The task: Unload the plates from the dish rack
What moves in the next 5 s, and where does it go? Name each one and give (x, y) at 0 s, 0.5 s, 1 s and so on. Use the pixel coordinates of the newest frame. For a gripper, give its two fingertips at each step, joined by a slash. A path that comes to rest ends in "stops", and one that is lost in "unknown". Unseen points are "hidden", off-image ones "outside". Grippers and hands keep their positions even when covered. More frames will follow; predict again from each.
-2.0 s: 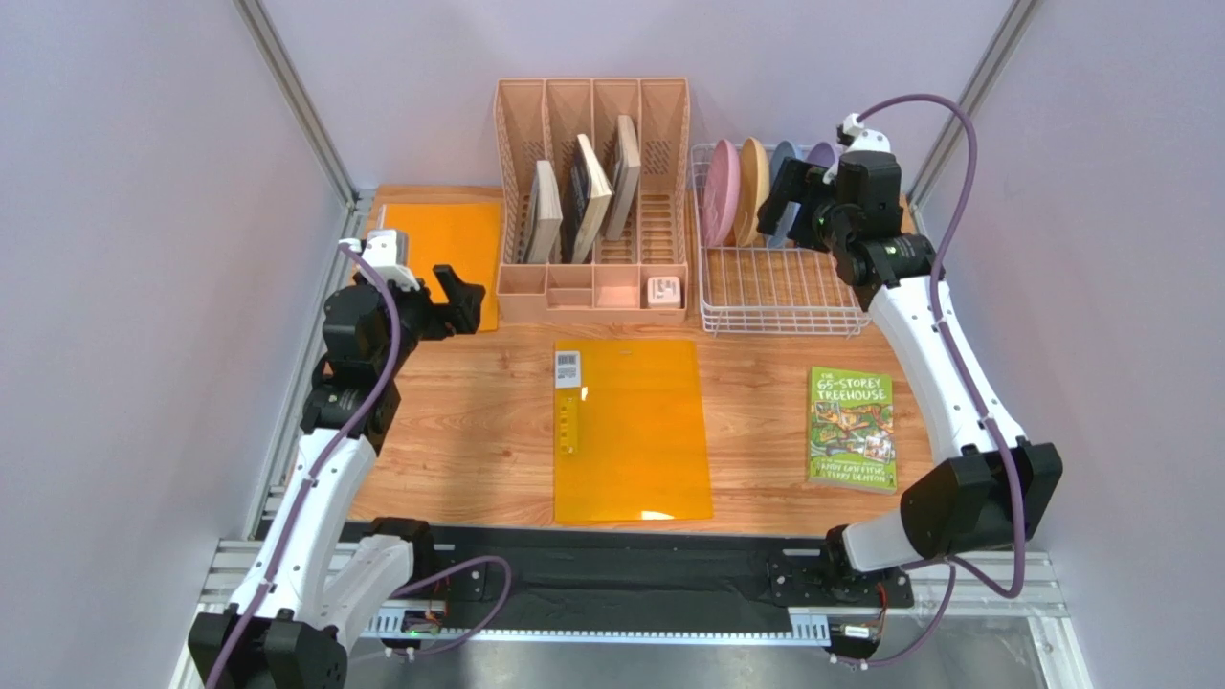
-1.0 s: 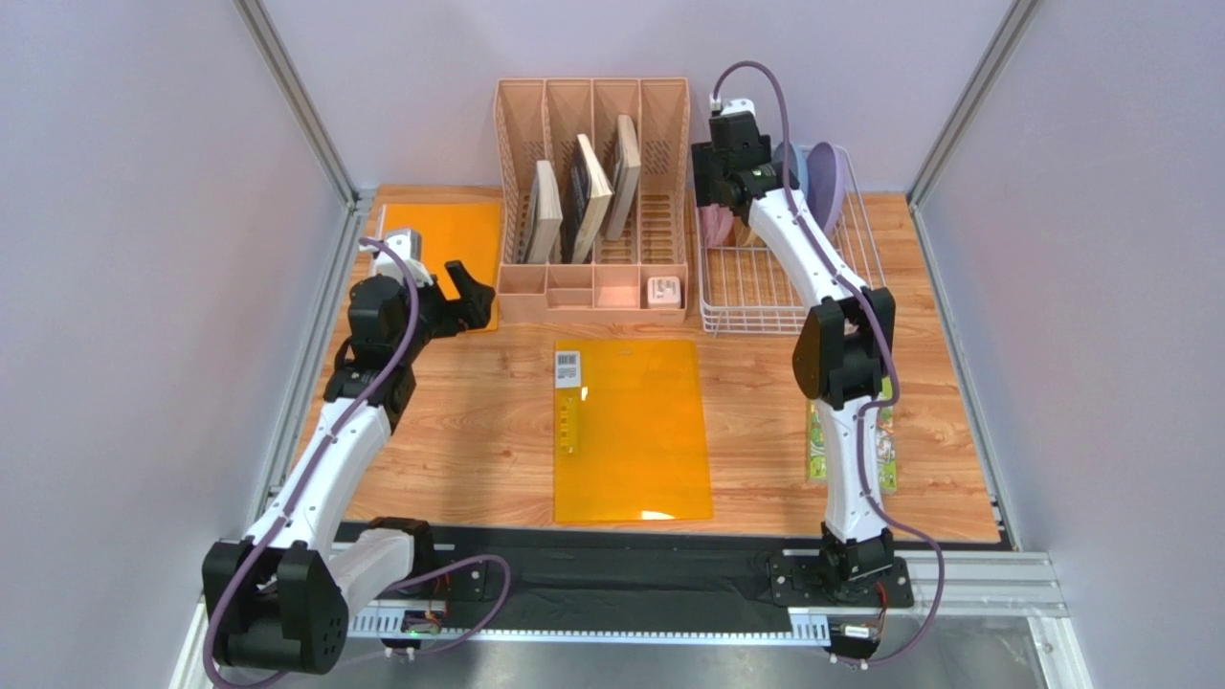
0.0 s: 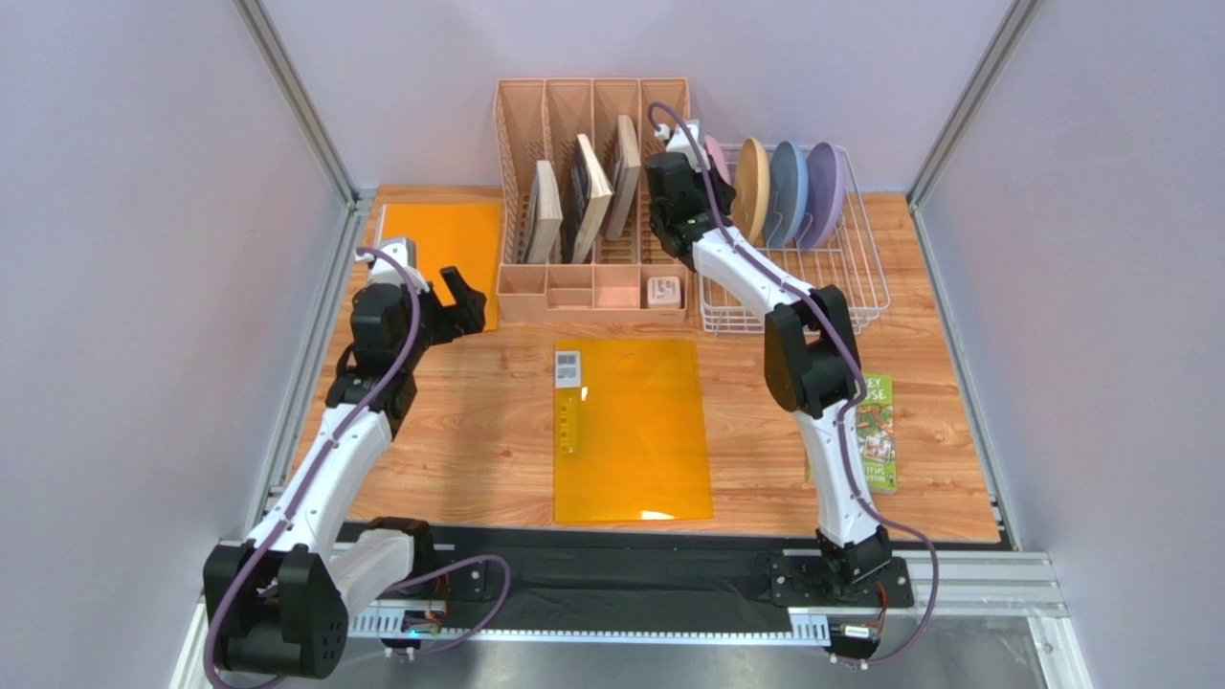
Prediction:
pink plate: (716, 188) (714, 150) (642, 268) (597, 306) (535, 327) (485, 379) (480, 401) (490, 410) stops
robot's left gripper: (433, 305)/(481, 295) (437, 303)/(484, 295) (492, 298)/(528, 299) (529, 322)/(550, 324) (503, 338)/(503, 338) (437, 418)/(437, 418) (437, 425)/(442, 420) (429, 443)/(451, 424) (433, 414)/(458, 398) (447, 400)/(472, 387) (447, 376)/(486, 361)
robot's right gripper: (731, 192)/(733, 192) (767, 161)/(770, 161) (697, 270)/(700, 270) (644, 305)/(646, 305) (639, 310)/(677, 308) (733, 266)/(781, 273) (773, 242)/(820, 254) (767, 211)/(813, 219) (759, 190)/(783, 191) (767, 185)/(770, 185) (779, 190)/(782, 190)

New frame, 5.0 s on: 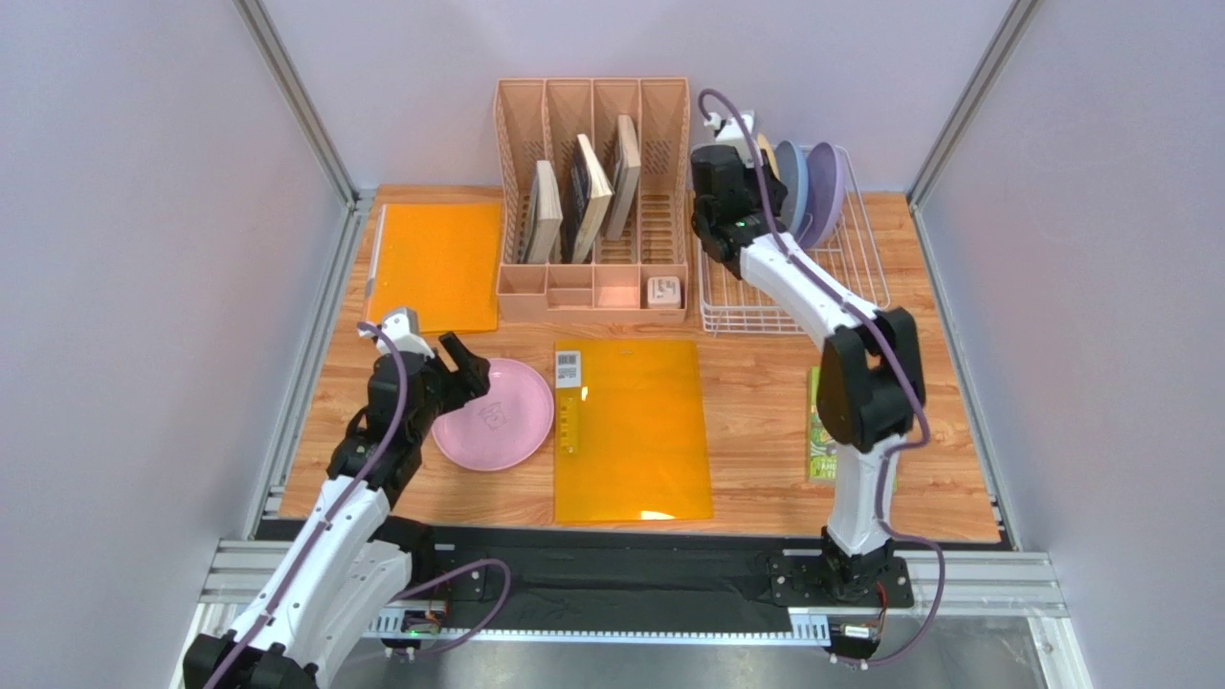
yellow plate: (760, 186) (699, 220) (642, 286) (625, 303) (546, 322) (491, 371) (486, 394) (496, 404) stops
robot's left gripper: (447, 376)/(486, 361) (500, 327)/(539, 327) (553, 308)/(586, 313) (576, 301)/(576, 301) (492, 330)/(492, 330) (435, 407)/(435, 407) (445, 420)/(450, 417) (436, 436)/(475, 410) (477, 378)/(521, 372) (528, 322)/(571, 332) (559, 255)/(602, 265)
robot's right gripper: (779, 190)/(782, 190) (748, 229)/(752, 229) (688, 299)/(691, 299) (675, 308)/(681, 309) (701, 286)/(748, 288) (782, 217)/(833, 229) (795, 213)/(845, 225) (792, 209)/(840, 219) (790, 180)/(823, 183) (804, 191)/(809, 191) (824, 154)/(830, 153)

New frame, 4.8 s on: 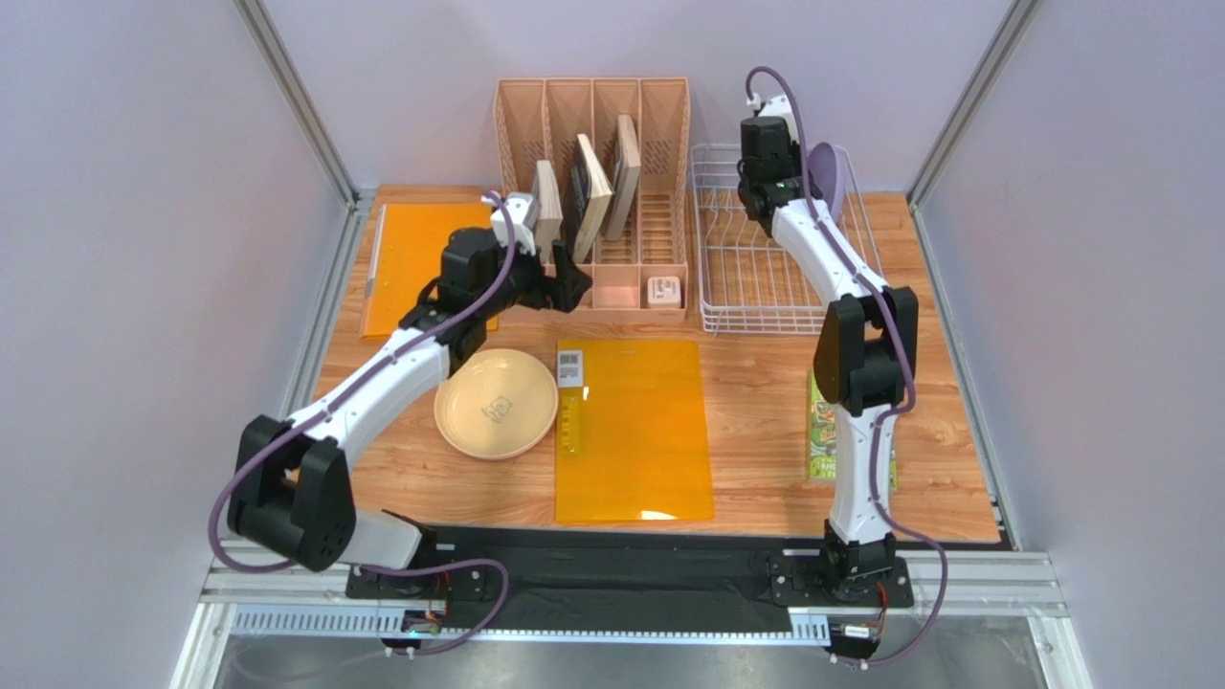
blue plate: (785, 193) (788, 171) (725, 250) (701, 267) (676, 305) (580, 331) (515, 367) (490, 392) stops
robot's left gripper: (547, 269)/(591, 280) (591, 244)/(628, 254) (639, 230)/(668, 239) (654, 241)/(666, 244) (640, 276)/(640, 276) (521, 306)/(521, 306) (442, 381)/(442, 381) (433, 402)/(444, 397) (422, 415)/(467, 394) (472, 338)/(522, 337) (536, 269)/(584, 277)
robot's right gripper: (806, 180)/(812, 179) (845, 158)/(849, 159) (770, 265)/(774, 266) (748, 273)/(751, 274) (738, 266)/(778, 279) (810, 218)/(860, 236) (821, 194)/(871, 213) (822, 202)/(871, 219) (832, 187)/(881, 199) (836, 190)/(852, 192) (847, 195)/(848, 195)

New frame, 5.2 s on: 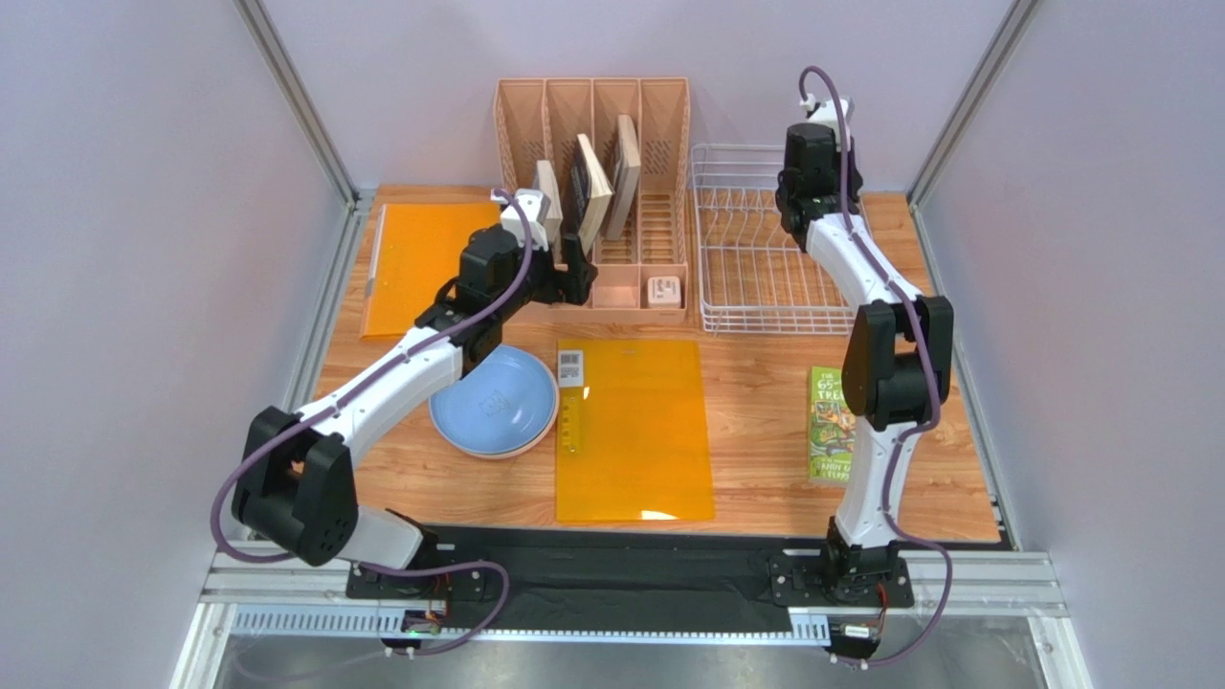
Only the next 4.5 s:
purple plate: hidden (817, 165) (721, 266) (702, 261) (630, 293) (512, 361) (493, 382) (494, 394) stops
robot's left gripper: (548, 261)/(595, 269) (590, 234)/(633, 245) (627, 234)/(661, 245) (658, 249)/(659, 250) (595, 289)/(595, 289) (469, 366)/(469, 366) (449, 395)/(450, 395) (432, 406)/(476, 389) (416, 357)/(472, 346) (436, 322)/(495, 326)
robot's right gripper: (861, 181)/(862, 181) (872, 180)/(874, 181) (777, 278)/(777, 279) (754, 275)/(755, 275) (753, 262)/(790, 274) (764, 255)/(802, 268) (766, 259)/(804, 272) (773, 267)/(813, 280) (790, 279)/(835, 290) (794, 293)/(840, 299)

